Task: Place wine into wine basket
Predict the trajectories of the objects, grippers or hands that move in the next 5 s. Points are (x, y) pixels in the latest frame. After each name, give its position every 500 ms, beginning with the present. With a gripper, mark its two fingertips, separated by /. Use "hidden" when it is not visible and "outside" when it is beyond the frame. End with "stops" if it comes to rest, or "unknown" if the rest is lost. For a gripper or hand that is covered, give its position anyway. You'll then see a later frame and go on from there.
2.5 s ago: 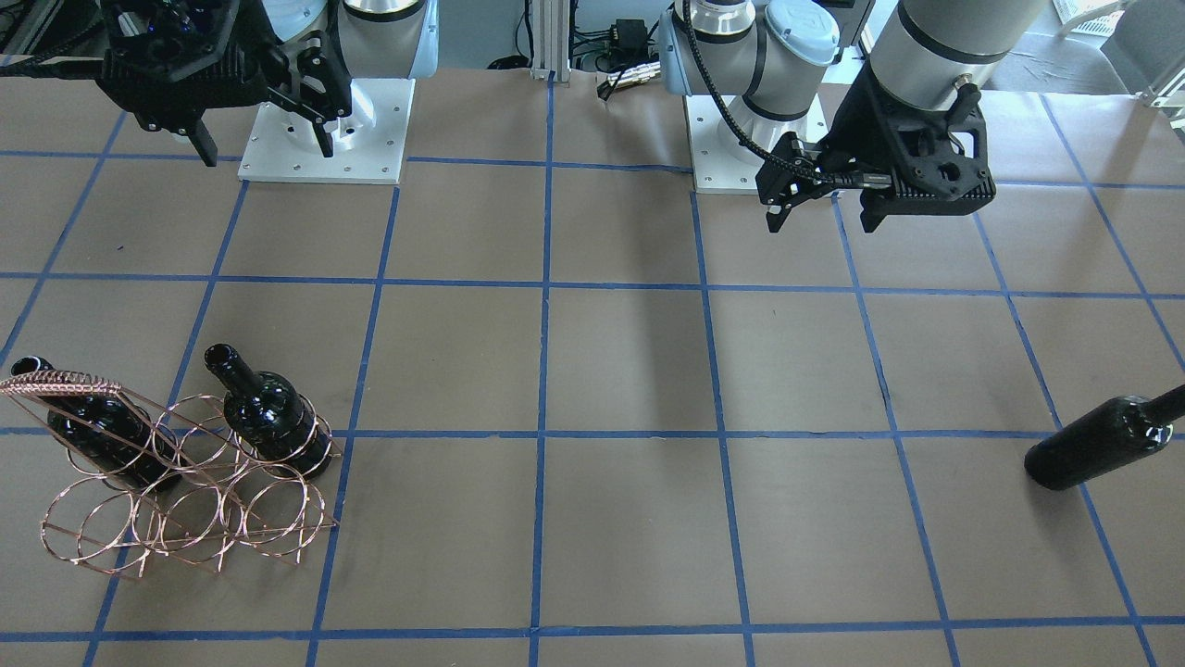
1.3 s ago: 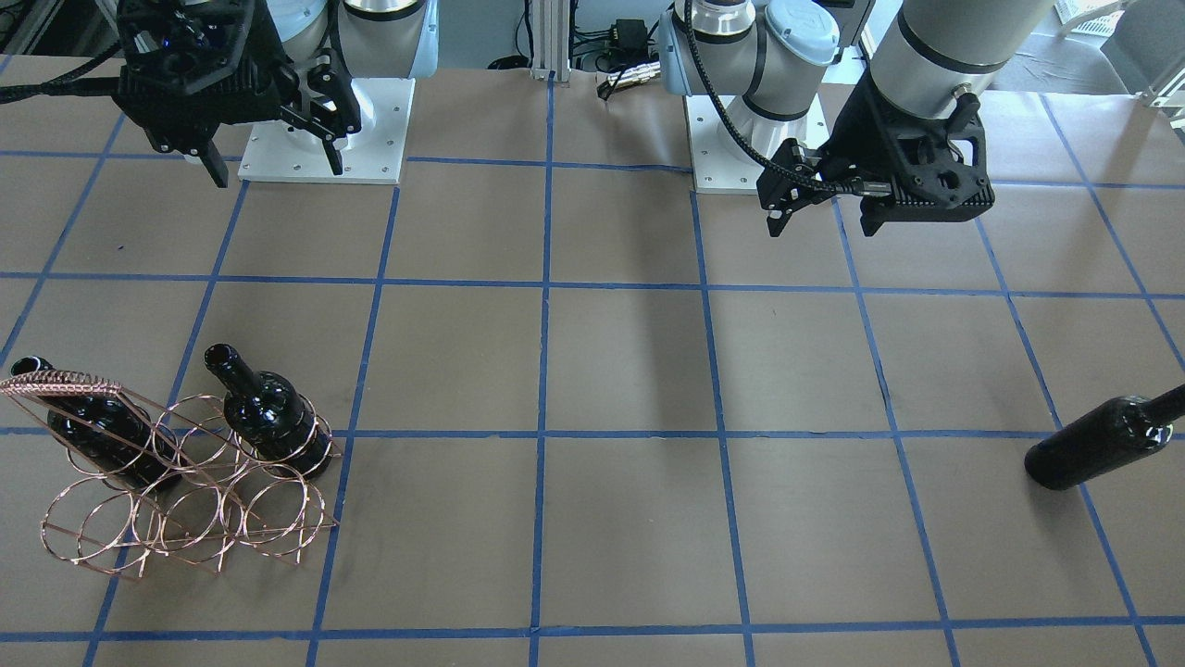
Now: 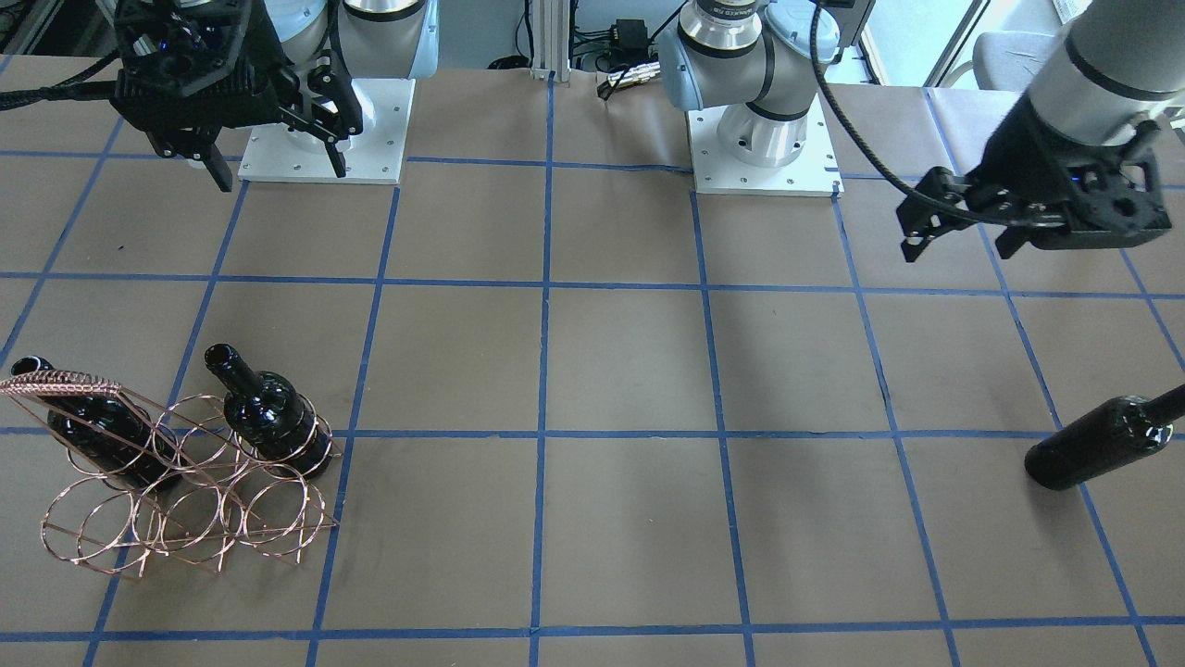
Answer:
dark wine bottle: (1109, 437) (1109, 437) (1109, 437) (1109, 437) (1109, 437) (1110, 437) (1111, 437) (1089, 437) (1052, 435) (1015, 434) (839, 352)
robot's left gripper: (1081, 268)/(994, 271) (1180, 282)/(1095, 282) outside/(1180, 323) outside/(1176, 386) outside/(1159, 403) outside/(1148, 402) outside/(1160, 405) outside/(1159, 402) (1099, 398)/(1070, 397) (957, 358)/(929, 357) (842, 303)/(814, 299)

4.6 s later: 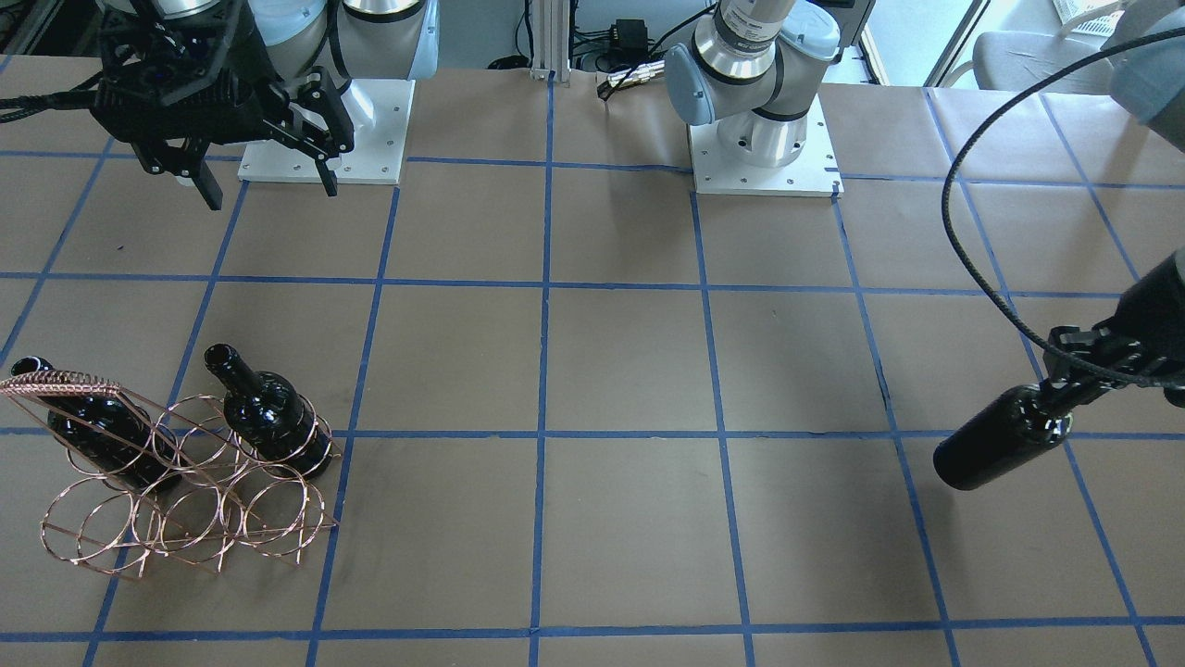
dark wine bottle: (1007, 434) (795, 331) (750, 305) (727, 289) (704, 273) (698, 271) (696, 271) (694, 271) (693, 277) stops
robot's left gripper: (927, 346)/(899, 344) (822, 293)/(795, 289) (754, 257)/(729, 252) (733, 241)/(709, 236) (727, 239)/(703, 234) (726, 240)/(702, 234) (724, 241)/(700, 236) (724, 242)/(700, 237) (727, 243)/(701, 236) (741, 241)/(702, 232) (878, 199)/(786, 192)

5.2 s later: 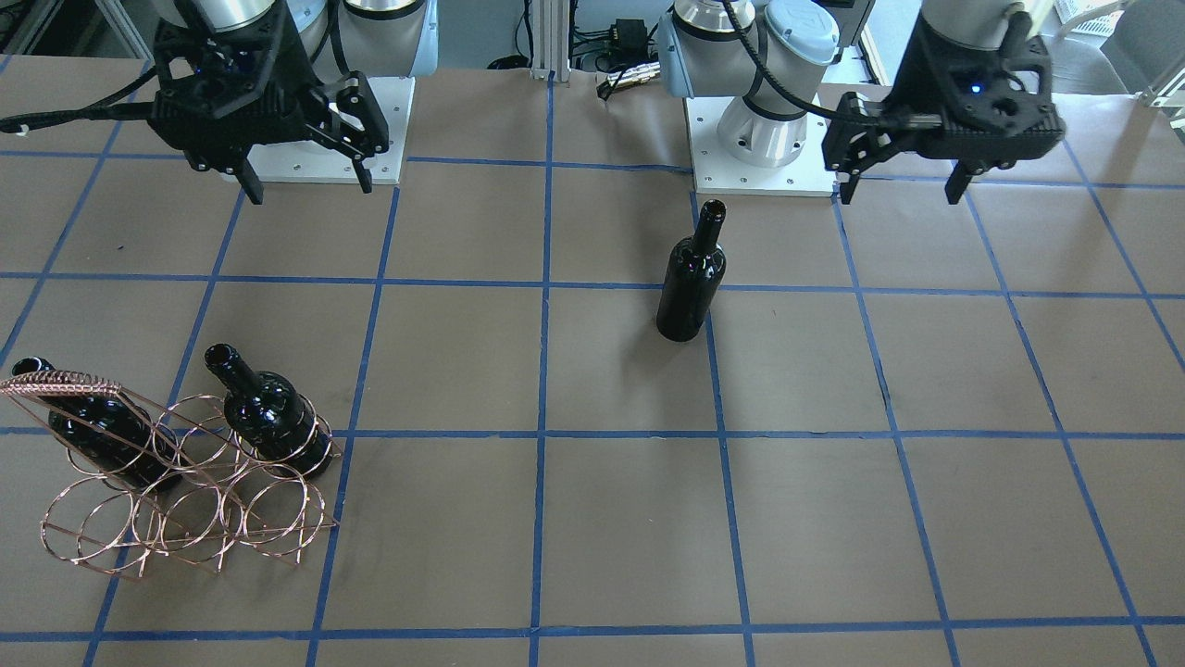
robot's left gripper: (942, 198)/(846, 199) (1042, 209)/(952, 222) (1063, 210)/(980, 227) (1061, 202)/(980, 219) stops
robot's right gripper: (370, 194)/(270, 204) (548, 189)/(458, 197) (683, 176)/(604, 178) (740, 185)/(665, 185) (756, 202)/(683, 200) (740, 216)/(669, 214) (735, 225)/(669, 223) (734, 233)/(670, 231) (730, 240)/(673, 239) (714, 248)/(680, 247) (712, 247)/(691, 246)

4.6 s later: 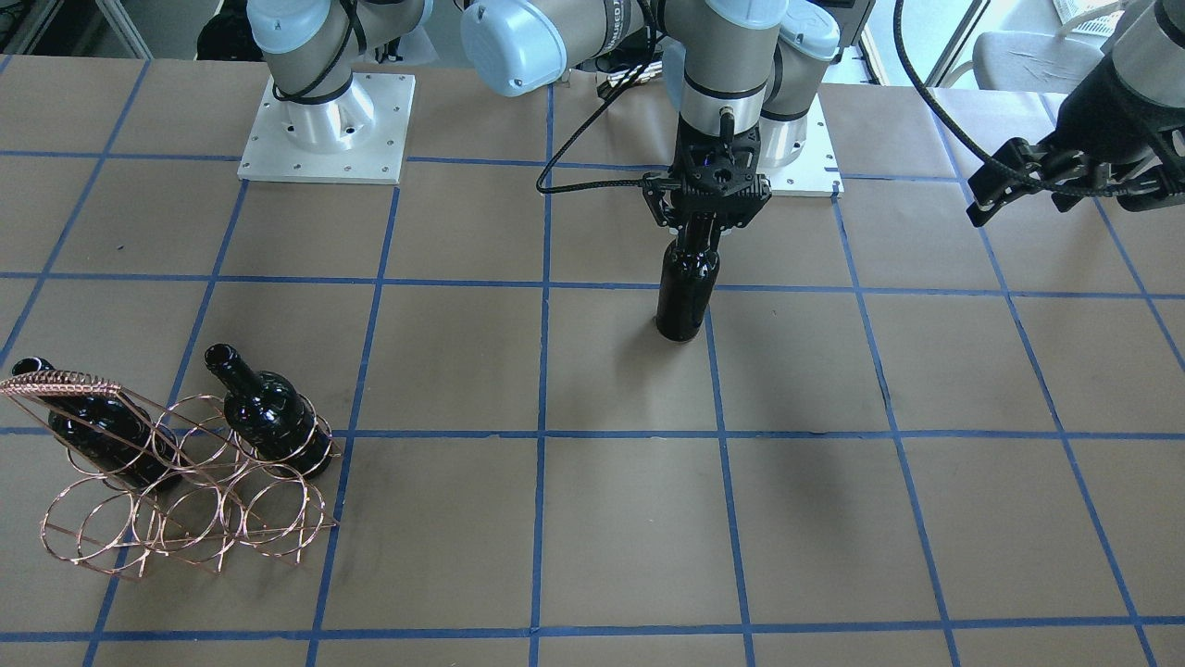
dark wine bottle: (689, 282) (691, 282) (693, 282) (693, 282) (693, 282) (694, 281) (698, 279) (701, 278) (685, 275) (541, 248) (385, 219)
robot's left gripper: (1055, 204)/(977, 219) (1054, 204)/(976, 219) (1054, 204)/(976, 219) (1054, 205)/(976, 219) (1052, 204)/(974, 219) (1046, 204)/(968, 218) (1041, 206)/(962, 218) (1037, 203)/(957, 213) (1037, 203)/(955, 212) (977, 213)/(890, 218) (893, 213)/(805, 207)
robot's right gripper: (713, 248)/(683, 248) (713, 246)/(692, 246) (731, 245)/(688, 245) (740, 242)/(671, 241) (726, 246)/(682, 245) (724, 244)/(693, 244) (724, 242)/(696, 242) (725, 240)/(699, 240) (701, 233)/(675, 232) (570, 201)/(541, 198) (359, 142)/(326, 139)

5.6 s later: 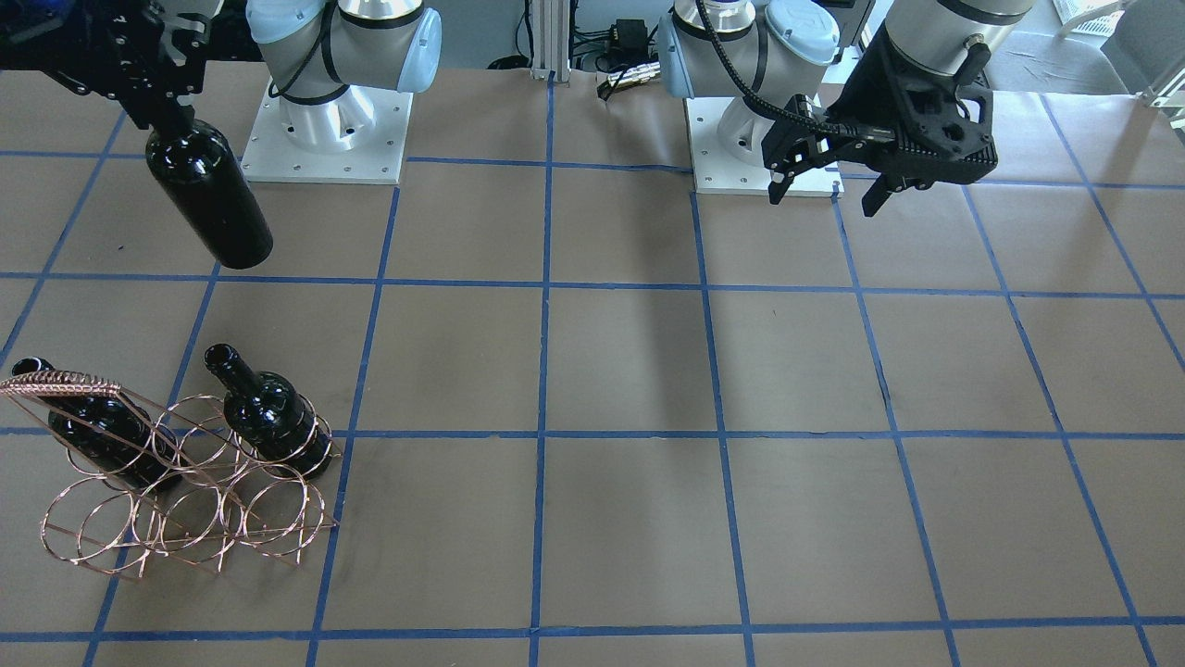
dark wine bottle: (204, 185) (164, 254) (126, 321) (126, 360) (131, 389) (141, 397) stops
robot's left gripper: (862, 209)/(777, 199) (846, 202)/(763, 191) (835, 197)/(754, 191) (825, 195)/(743, 193) (834, 196)/(749, 194) (844, 202)/(758, 201) (857, 203)/(772, 204) (858, 201)/(774, 203) (859, 201)/(775, 203) (859, 199)/(775, 201) (870, 196)/(786, 200)
robot's right gripper: (193, 128)/(155, 128) (120, 186)/(81, 191) (96, 261)/(55, 267) (84, 309)/(42, 316) (92, 341)/(51, 349) (104, 353)/(63, 361) (108, 357)/(68, 365) (111, 361)/(72, 369) (107, 340)/(67, 347) stops

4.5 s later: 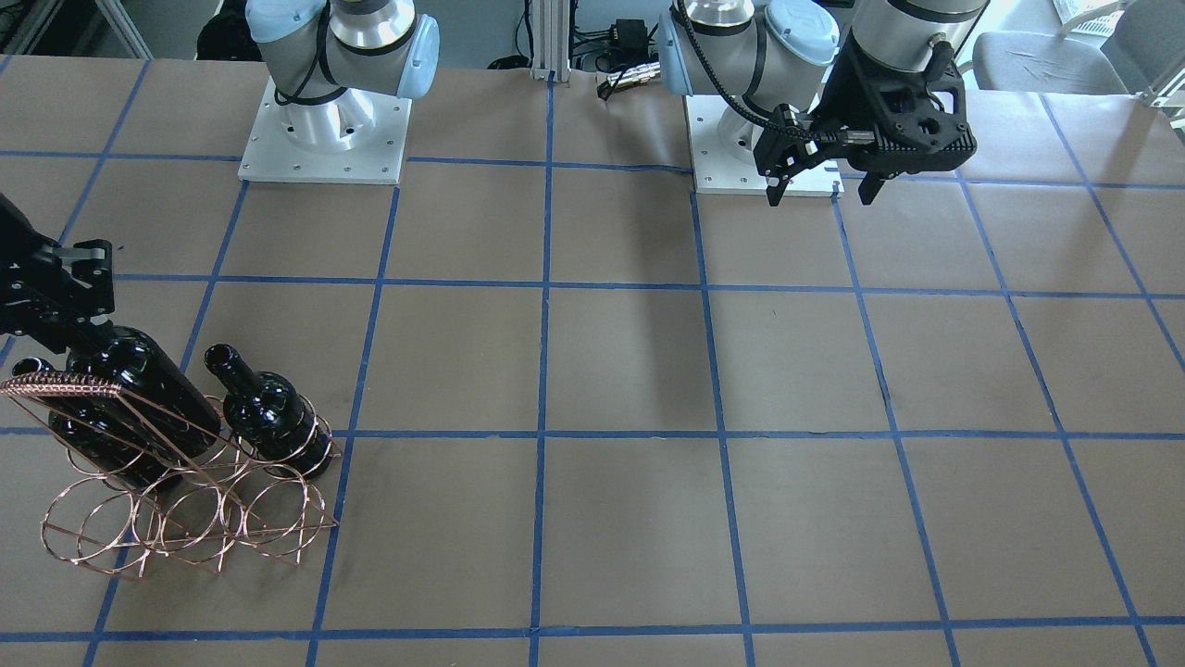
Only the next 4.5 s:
dark wine bottle: (143, 385) (146, 392) (152, 399) (166, 408) (182, 416) stops
robot's left gripper: (859, 199)/(775, 201) (868, 196)/(784, 200) (879, 194)/(796, 201) stops
robot's right gripper: (108, 339)/(68, 347) (111, 345)/(72, 353) (118, 359)/(80, 367) (140, 370)/(105, 379) (151, 377)/(116, 385) (168, 373)/(108, 387) (144, 346)/(64, 362) (206, 203)/(93, 212) (349, 181)/(246, 182) (329, 198)/(229, 196)

